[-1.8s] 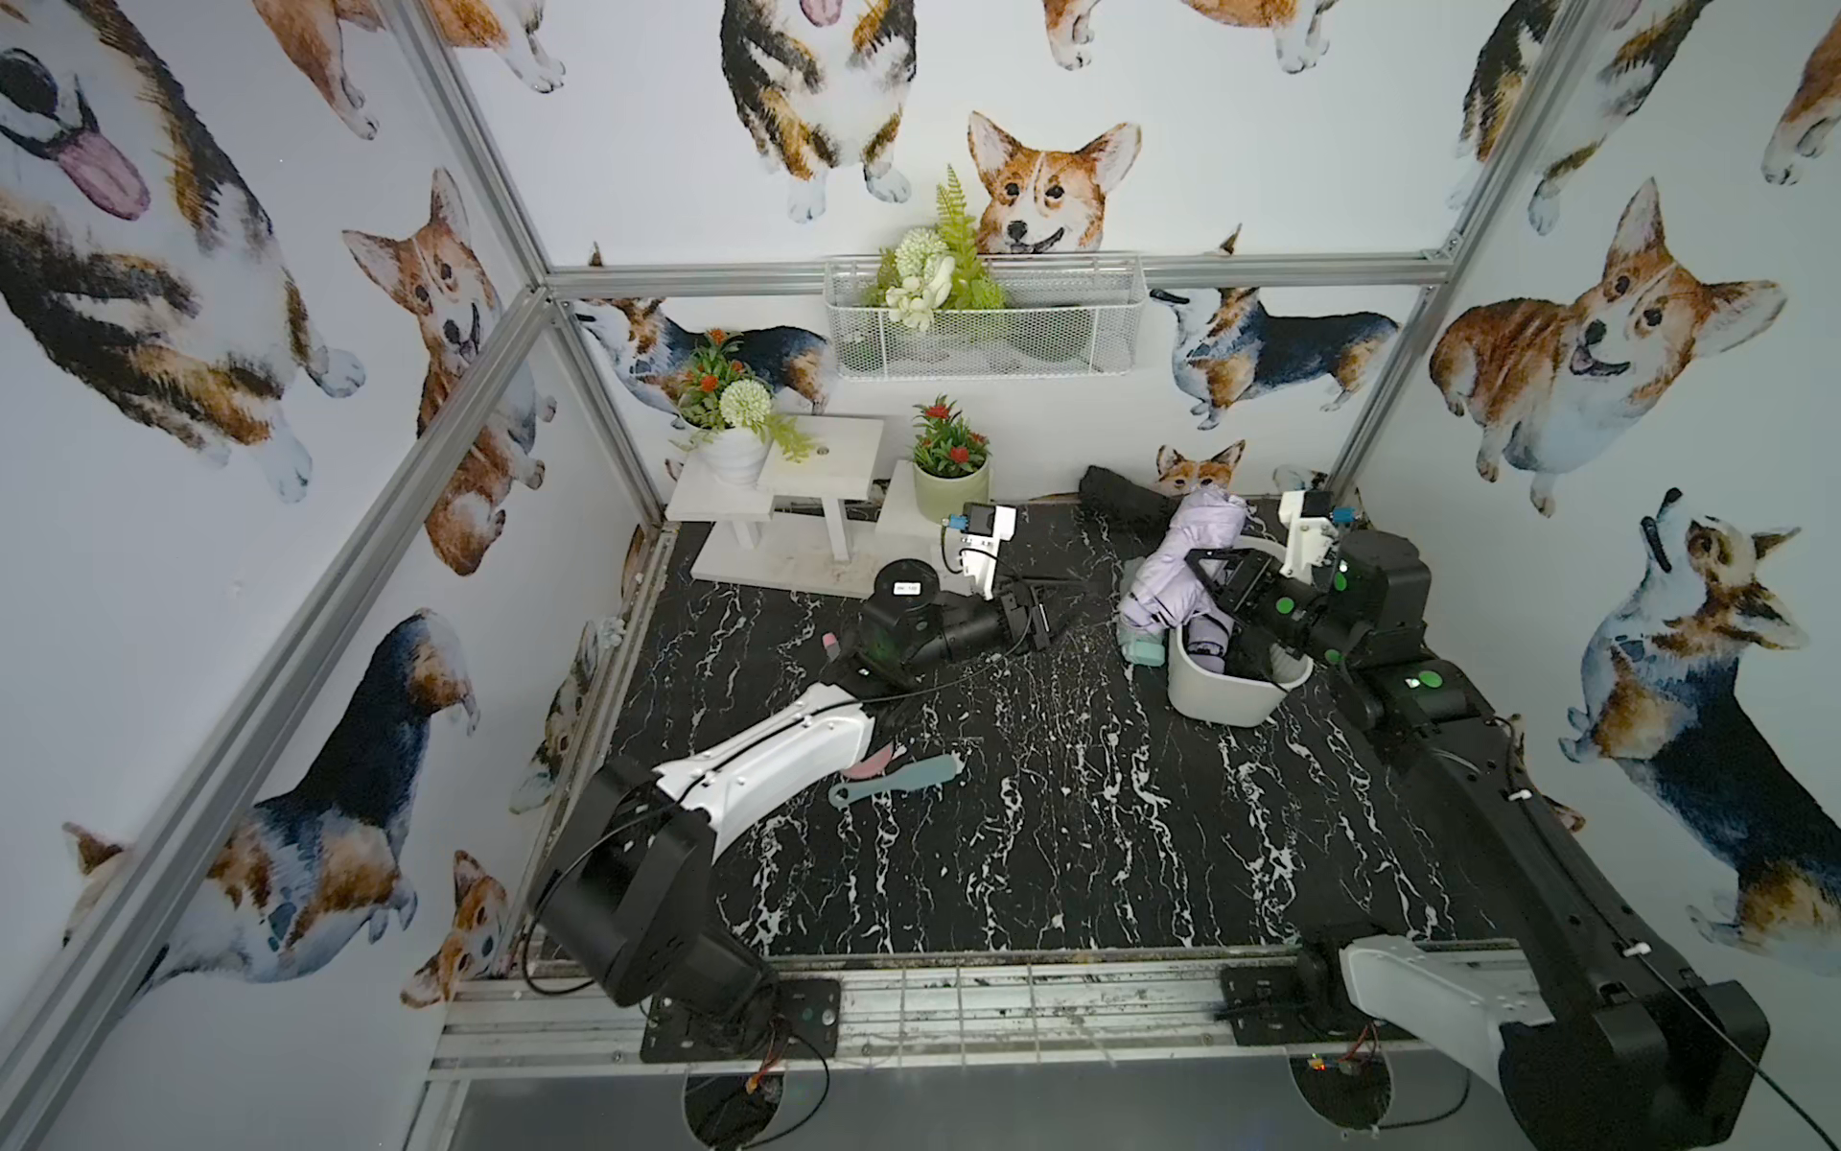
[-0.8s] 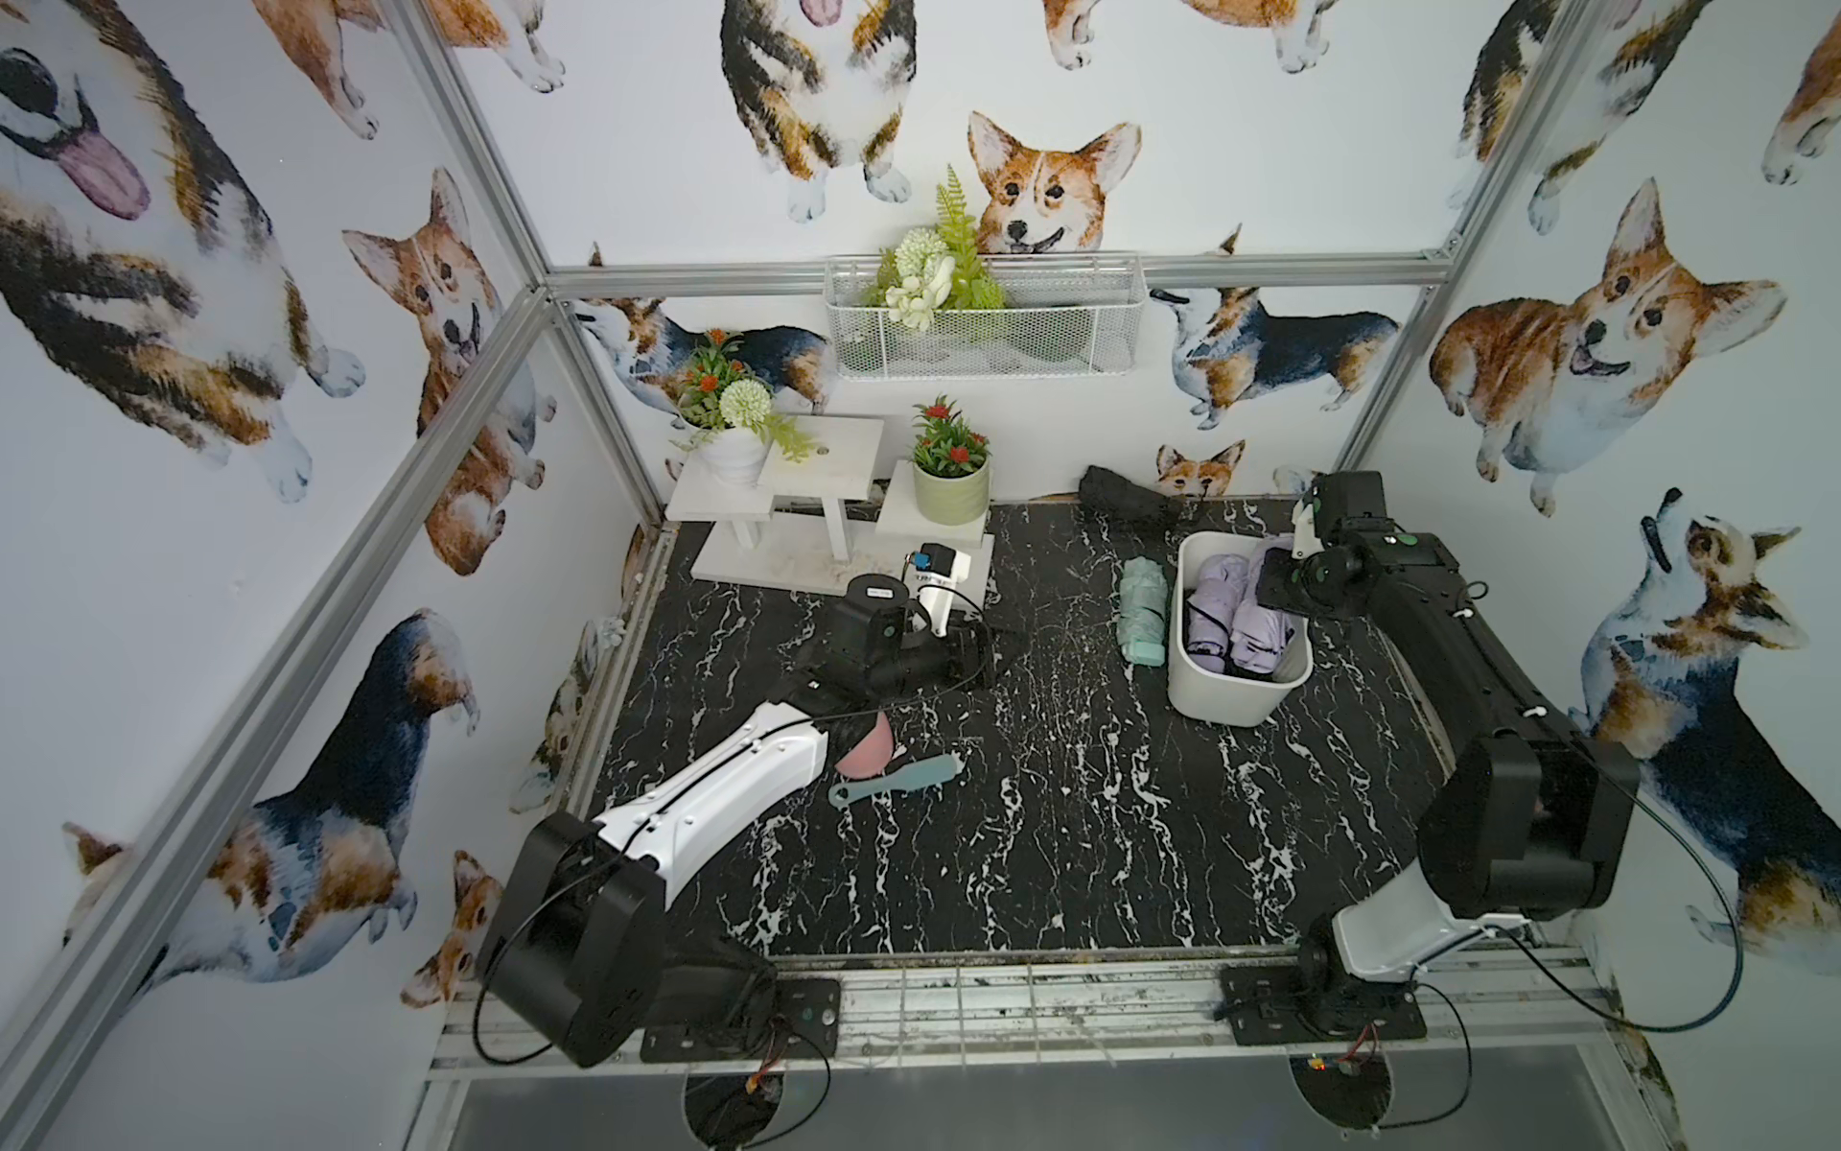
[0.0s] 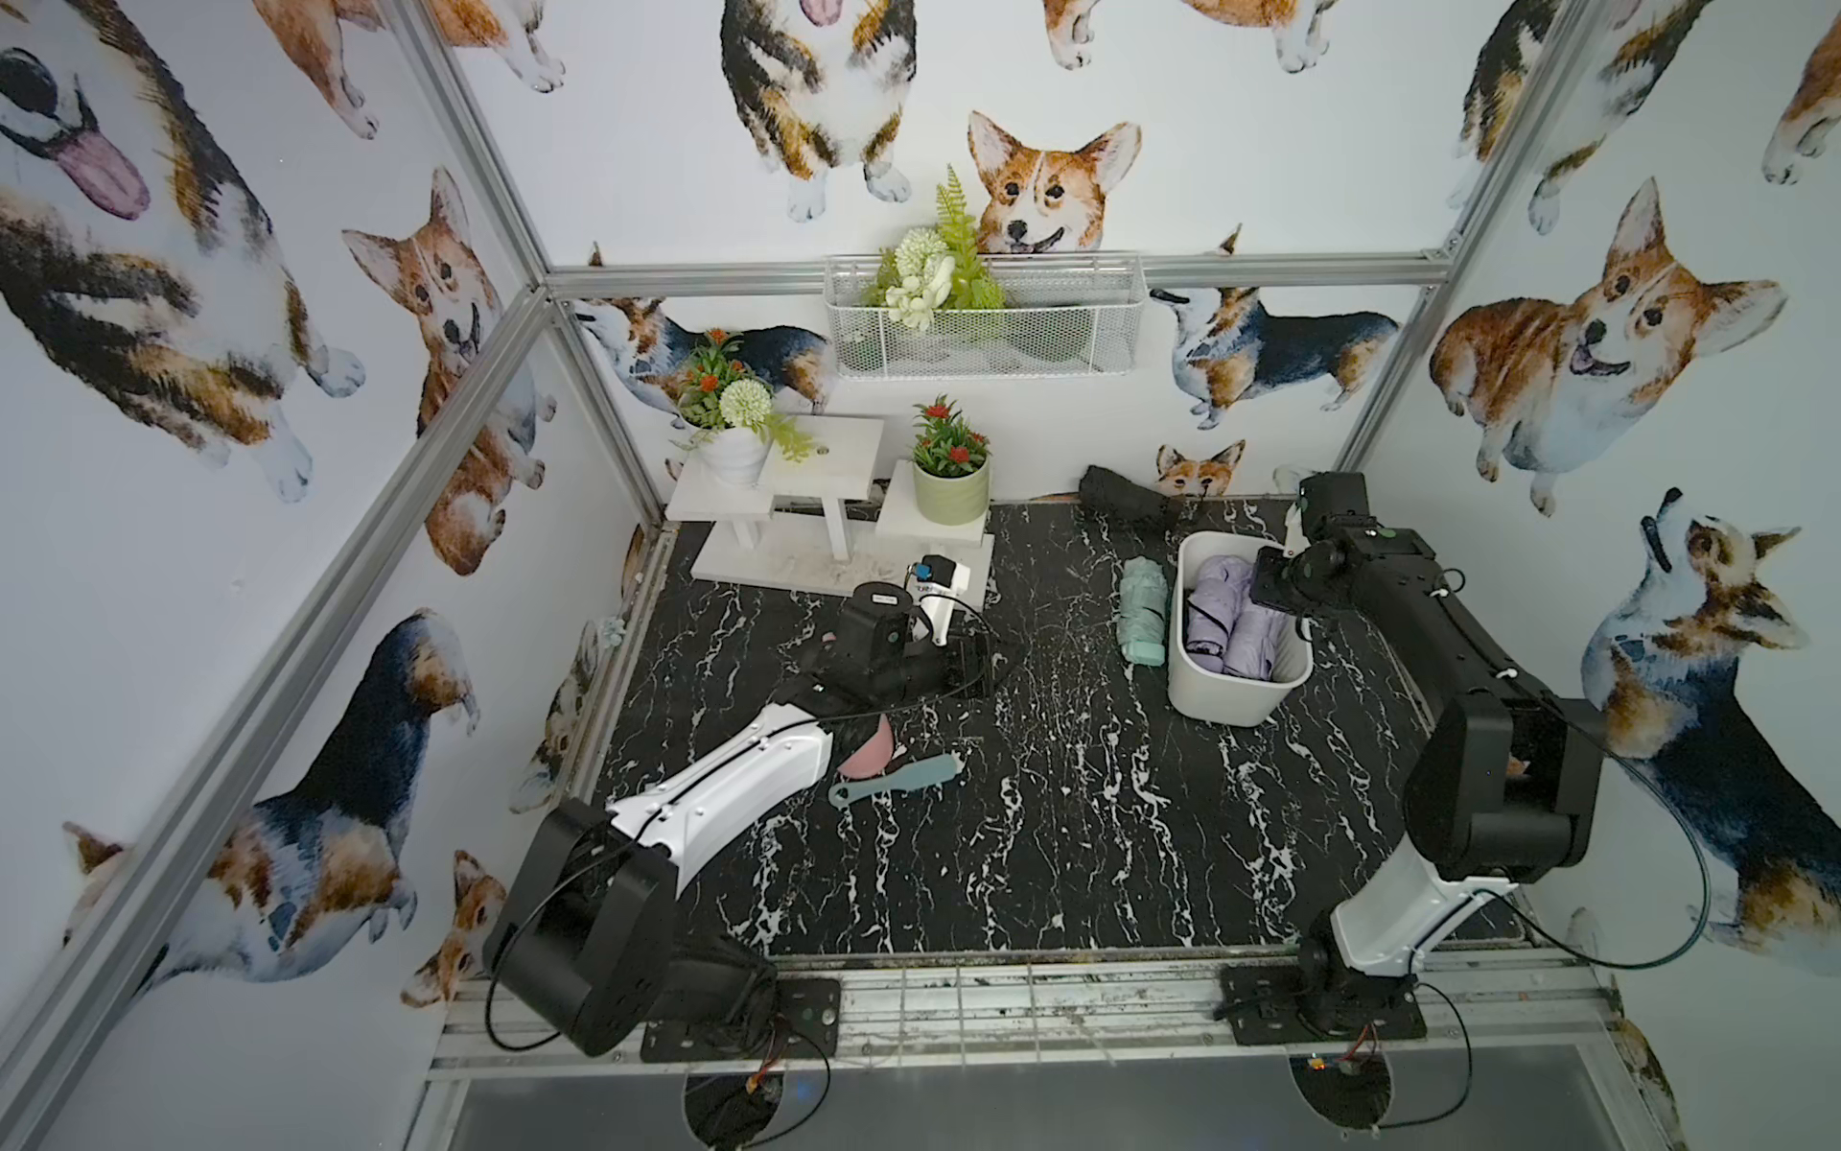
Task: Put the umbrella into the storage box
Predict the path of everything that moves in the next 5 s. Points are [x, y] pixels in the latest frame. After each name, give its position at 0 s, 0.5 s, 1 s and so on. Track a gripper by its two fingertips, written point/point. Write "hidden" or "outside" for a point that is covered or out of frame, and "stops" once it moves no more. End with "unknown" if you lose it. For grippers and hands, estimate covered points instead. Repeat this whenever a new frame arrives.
mint green folded umbrella: [1142, 613] [1142, 613] [1142, 613] [1142, 613] [1143, 612] [1141, 612] [1119, 622] [1076, 613] [1069, 599] [1080, 593] [1093, 590]
robot's left gripper: [987, 645]/[1024, 650] [988, 643]/[1026, 646] [1051, 615]/[1093, 611] [1102, 622]/[1139, 617] [1115, 626]/[1150, 619] [1136, 622]/[1147, 620] [1108, 626]/[1110, 626] [1063, 621]/[1065, 621] [1049, 613]/[1051, 613] [1065, 612]/[1067, 612] [1068, 609]/[1084, 612]
robot's right gripper: [1261, 594]/[1272, 596] [1247, 579]/[1286, 593] [1245, 572]/[1297, 593] [1226, 607]/[1274, 630] [1221, 604]/[1265, 626] [1219, 605]/[1261, 626] [1219, 603]/[1261, 624] [1177, 623]/[1214, 644] [1110, 605]/[1136, 616] [1084, 599]/[1100, 606] [1094, 595]/[1098, 597]

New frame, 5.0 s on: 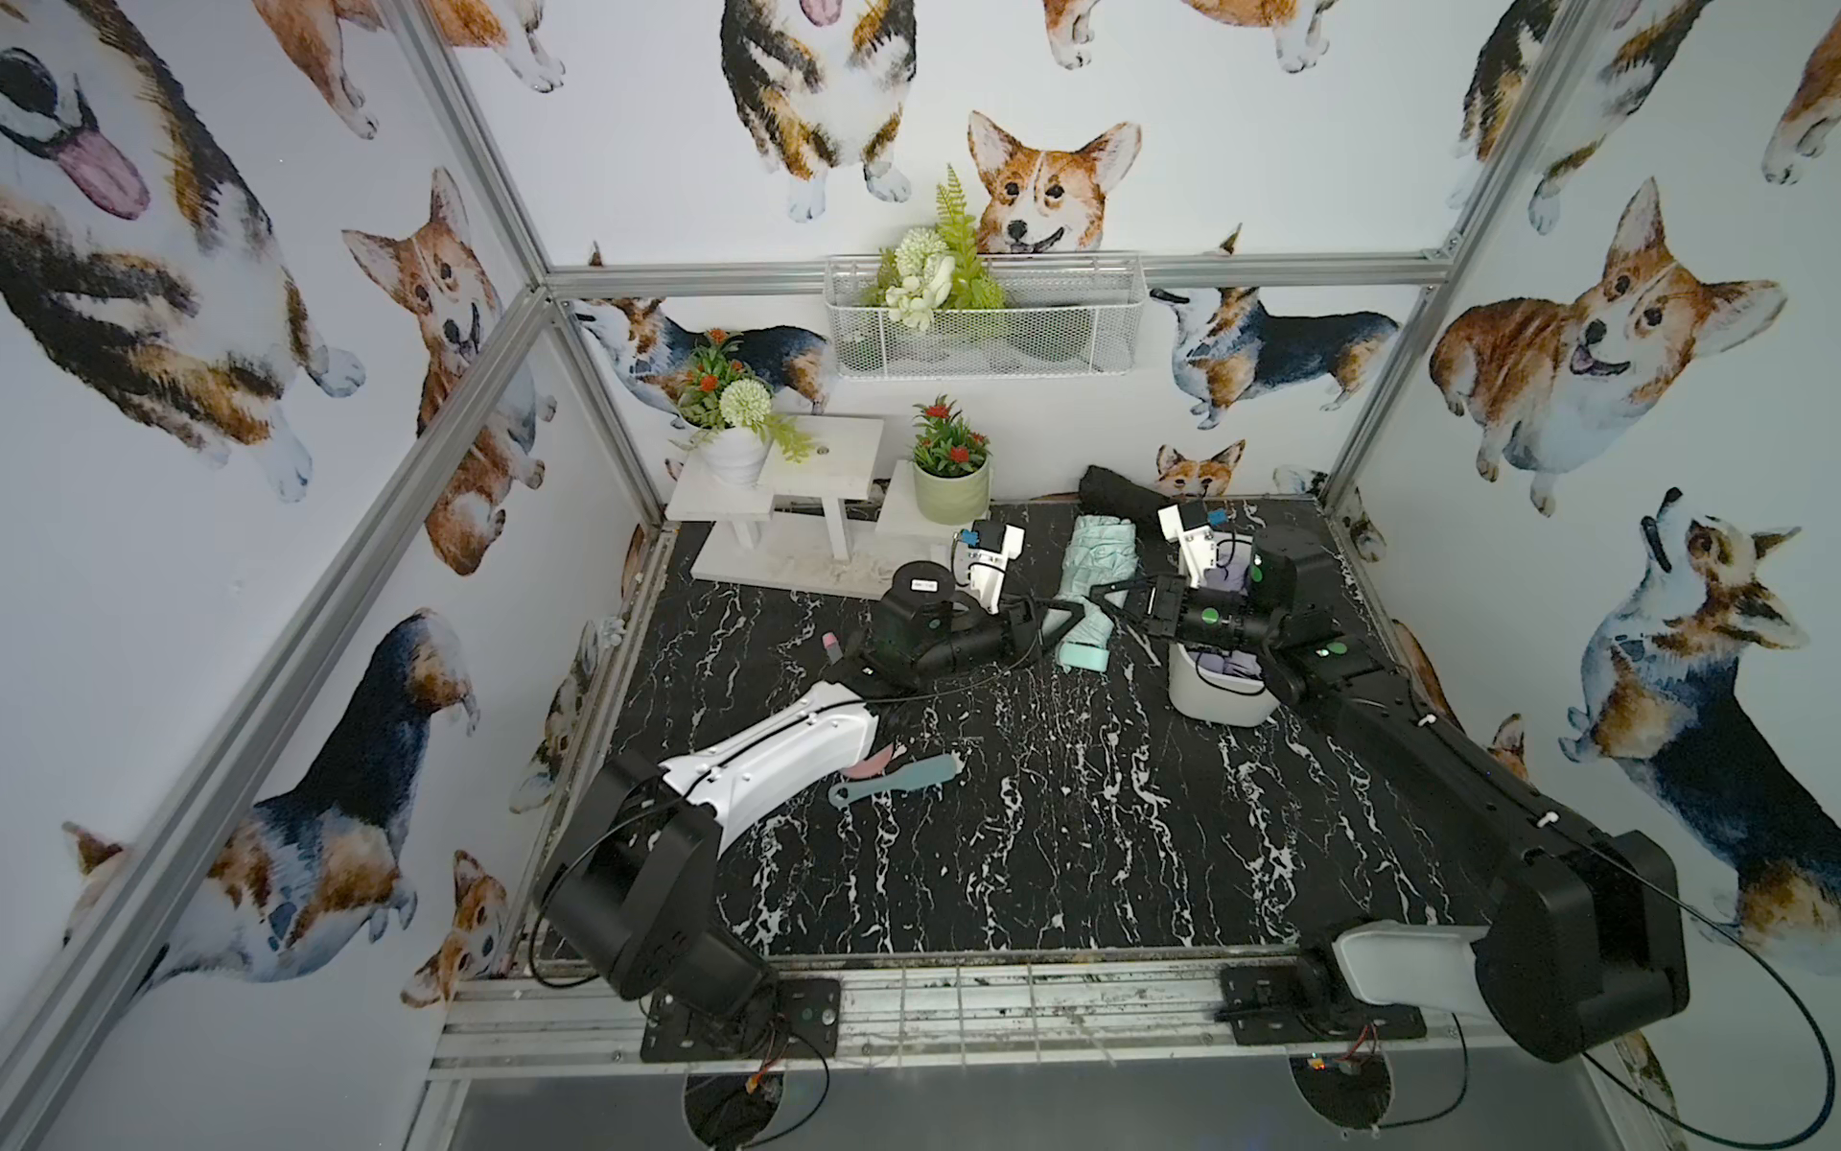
mint green folded umbrella: [1093, 590] [1208, 578] [1229, 594] [1223, 604] stops
robot's left gripper: [1068, 609]/[1084, 612] [1012, 616]/[1061, 630] [992, 630]/[1042, 640] [991, 638]/[1039, 645] [995, 643]/[1042, 647] [997, 644]/[1043, 649] [997, 644]/[1043, 647] [1003, 646]/[1047, 647] [1002, 648]/[1046, 649] [1017, 637]/[1061, 638] [1034, 637]/[1077, 639]
robot's right gripper: [1094, 595]/[1098, 597] [1210, 581]/[1220, 587] [1238, 587]/[1252, 594] [1230, 576]/[1274, 597] [1233, 587]/[1259, 602] [1238, 585]/[1242, 588] [1214, 568]/[1250, 585] [1212, 570]/[1219, 572] [1217, 593]/[1220, 594] [1231, 571]/[1270, 586] [1273, 619]/[1297, 629]

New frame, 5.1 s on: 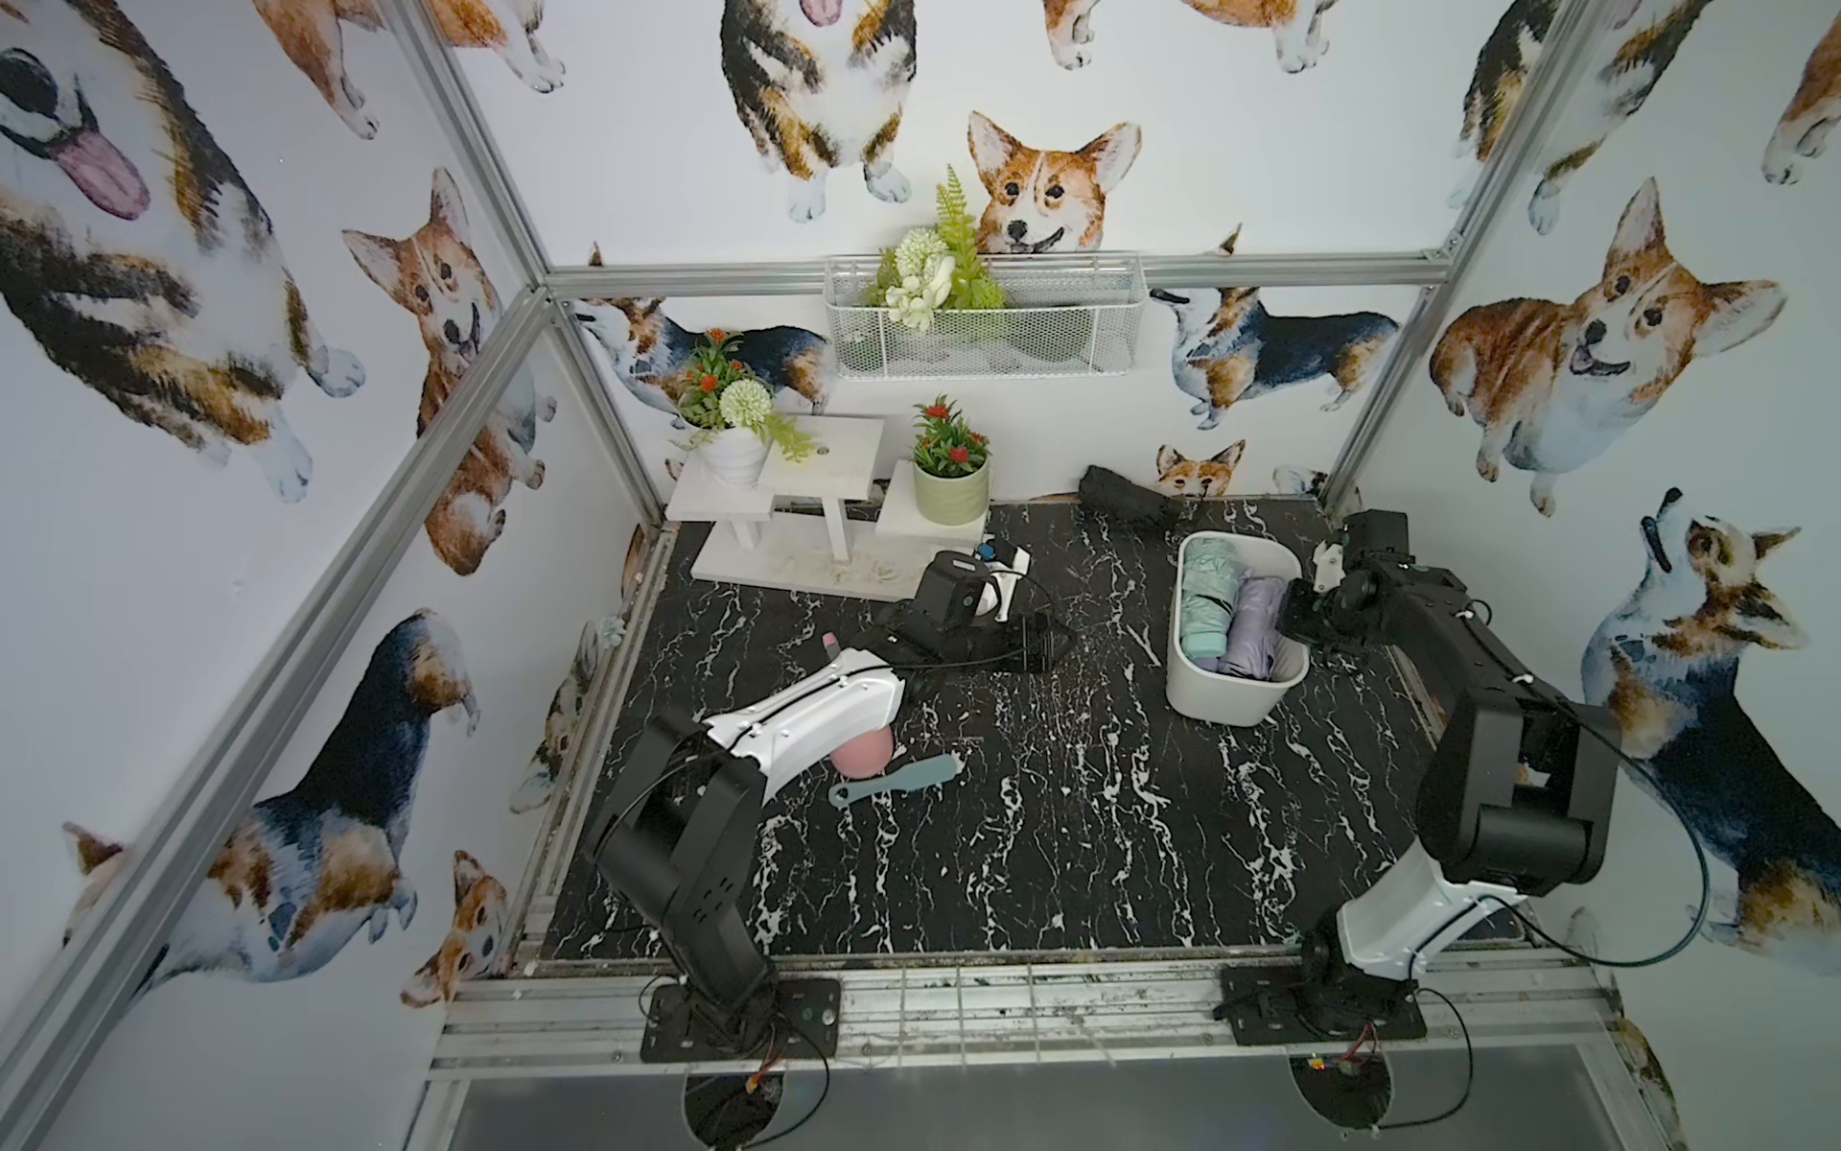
lavender folded umbrella: [1254, 624] [1180, 615] [1148, 607] stops
mint green folded umbrella: [1208, 604] [1131, 595] [1099, 590] stops
white storage box: [1234, 630] [1163, 621] [1133, 616] stops
robot's left gripper: [1034, 637]/[1077, 639] [1026, 642]/[1070, 645] [1000, 645]/[1045, 645] [1009, 648]/[1053, 649] [1012, 641]/[1055, 646] [1012, 639]/[1055, 643] [1006, 637]/[1050, 641] [1003, 634]/[1048, 638] stops
robot's right gripper: [1274, 624]/[1288, 630] [1202, 614]/[1208, 616] [1165, 569]/[1210, 580] [1189, 528]/[1223, 532] [1183, 508]/[1212, 509] [1166, 505]/[1195, 508] [1151, 490]/[1177, 497] [1147, 502]/[1176, 513] stops

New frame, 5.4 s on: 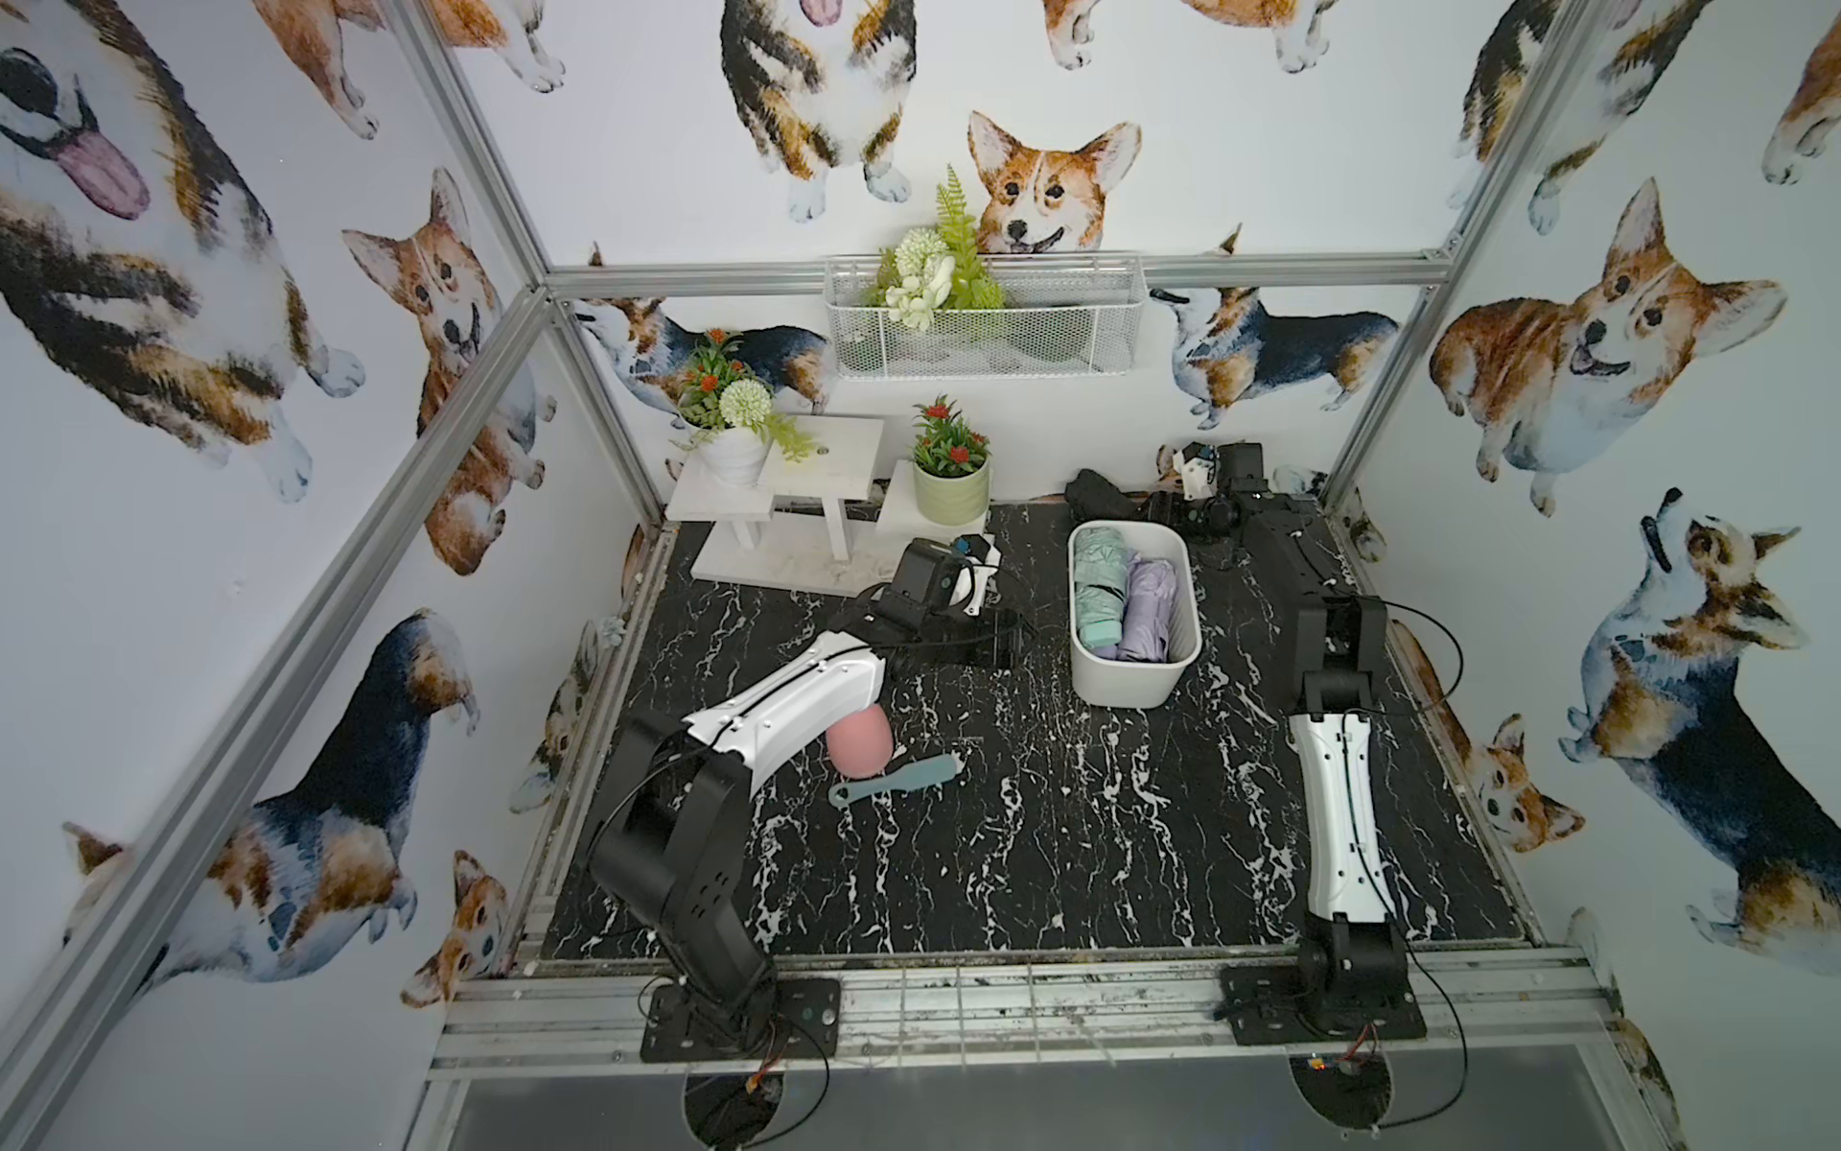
black folded umbrella: [1116, 506] [1119, 504] [1121, 504] [1118, 509] [1122, 509] [1123, 510] [1126, 511] [1128, 512] [1214, 580] stops
robot's right gripper: [1132, 515]/[1166, 523] [1144, 518]/[1164, 522] [1162, 530]/[1165, 531] [1172, 539]/[1192, 547] [1184, 518]/[1198, 526] [1188, 530]/[1198, 538] [1186, 539]/[1187, 539] [1201, 565]/[1203, 566] [1272, 650]/[1278, 654] [1226, 599]/[1280, 614] [1203, 587]/[1249, 594]

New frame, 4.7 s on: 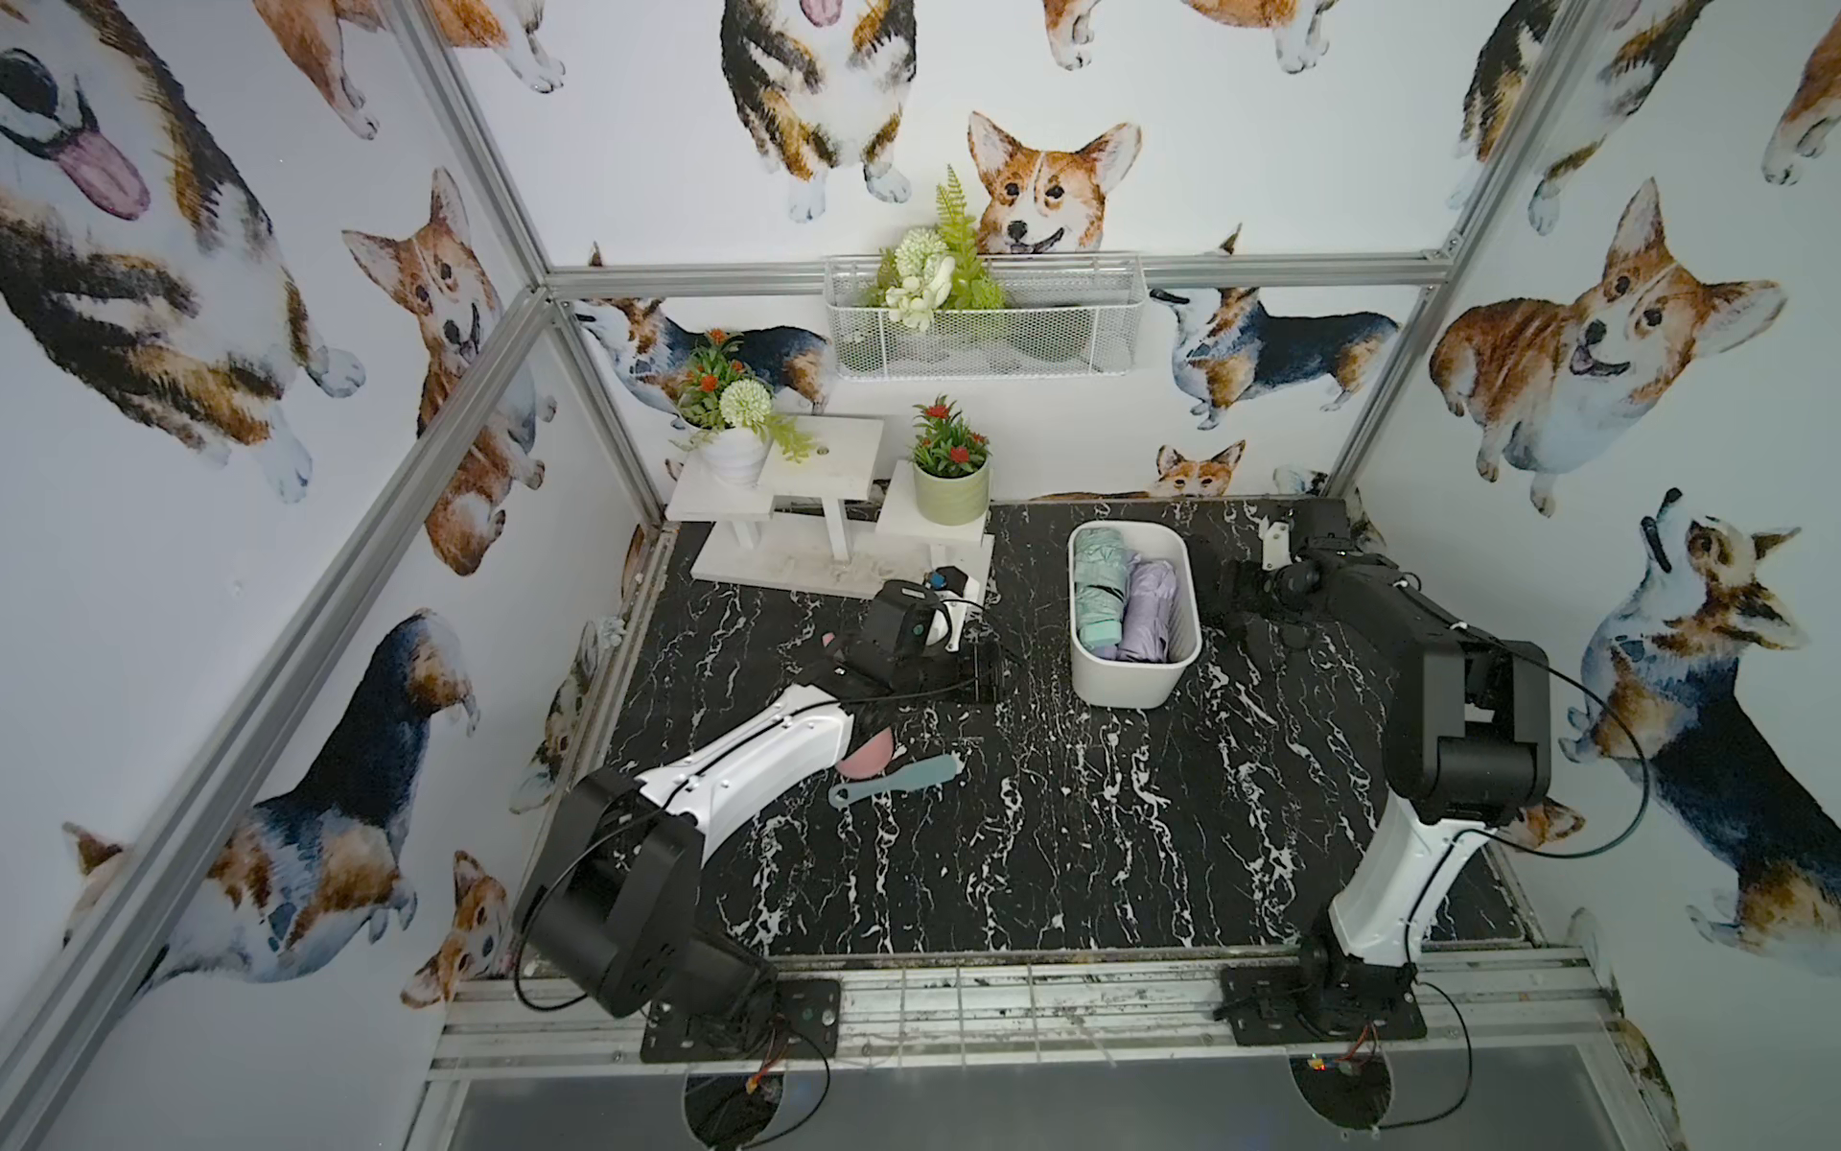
black folded umbrella: [1217, 578] [1217, 573] [1223, 570] [1234, 550] [1168, 567] [1160, 580] stops
robot's left gripper: [984, 665]/[1026, 667] [983, 666]/[1026, 667] [977, 668]/[1020, 670] [971, 674]/[1015, 677] [970, 677]/[1013, 681] [967, 678]/[1011, 683] [962, 675]/[1008, 680] [948, 659]/[996, 664] [771, 592]/[832, 577] [665, 699]/[721, 668] [689, 700]/[744, 676]
robot's right gripper: [1214, 592]/[1267, 603] [1196, 588]/[1234, 594] [1226, 588]/[1231, 589] [1238, 560]/[1248, 562] [1165, 574]/[1176, 577] [1155, 534]/[1171, 538] [1145, 551]/[1156, 553] [1159, 538]/[1200, 547] [1228, 582]/[1282, 603] [1247, 653]/[1301, 674] [1250, 671]/[1305, 687]

